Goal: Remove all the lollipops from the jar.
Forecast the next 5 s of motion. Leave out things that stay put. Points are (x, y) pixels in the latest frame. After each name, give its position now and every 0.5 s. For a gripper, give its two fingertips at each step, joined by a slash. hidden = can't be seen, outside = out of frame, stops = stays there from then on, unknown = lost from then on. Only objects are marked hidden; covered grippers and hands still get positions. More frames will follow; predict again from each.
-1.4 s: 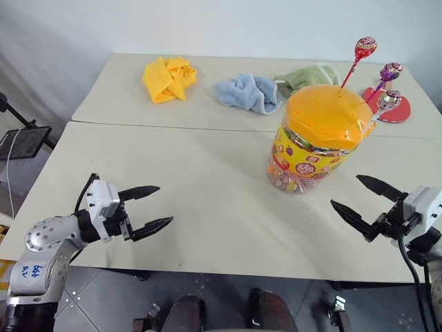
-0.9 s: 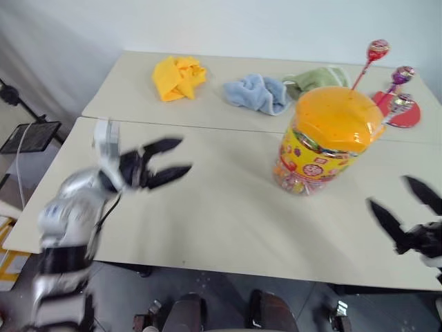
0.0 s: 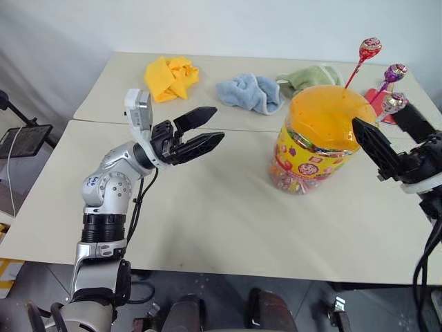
white lollipop: (388, 111) (402, 97) hidden hidden (399, 222) (400, 224) (401, 225) (403, 228) (399, 224) (375, 216) (352, 212)
purple lollipop: (389, 80) (390, 80) (387, 78) (384, 78) (384, 78) (388, 78) (390, 79) (421, 122) (427, 198) (396, 218) (378, 208)
red lollipop: (364, 59) (367, 59) (366, 59) (362, 58) (360, 58) (363, 58) (365, 58) (370, 59) (366, 59) (365, 58) (357, 53)
left gripper: (217, 109)/(224, 134) (223, 95)/(230, 120) (249, 134)/(249, 170) (249, 123)/(251, 157) (236, 94)/(244, 117) (243, 87)/(253, 104) (247, 81)/(257, 97) (256, 112)/(260, 142) (264, 143)/(261, 181) (254, 111)/(258, 139) (250, 86)/(260, 104)
right gripper: (354, 118)/(391, 99) (374, 107)/(382, 103) outside outside (402, 113)/(431, 103) (378, 99)/(398, 91) (370, 90)/(381, 86) outside (402, 232)/(418, 227) (398, 151)/(418, 142) (362, 82)/(381, 74)

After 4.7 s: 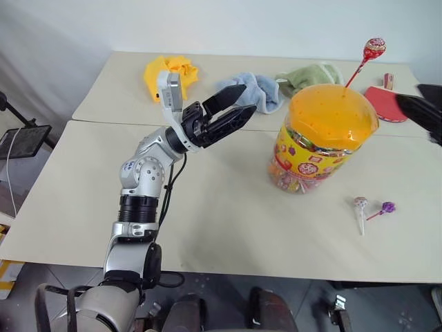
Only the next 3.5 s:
white lollipop: (360, 213) (346, 211) (351, 210) (353, 210) (356, 212) (361, 215) (359, 213) (357, 211)
red lollipop: (367, 59) (350, 49) (352, 51) (357, 52) (383, 40) (441, 50) (424, 128) (407, 205)
left gripper: (247, 86)/(256, 107) (252, 86)/(262, 102) (248, 79)/(259, 94) (248, 72)/(259, 85) (249, 78)/(258, 95) (256, 119)/(258, 153) (261, 134)/(261, 169) (267, 149)/(264, 185)
right gripper: (396, 96)/(418, 86) (339, 73)/(357, 66) (341, 77)/(358, 68) (343, 77)/(357, 69) (368, 50)/(377, 44) outside outside (408, 224)/(430, 216)

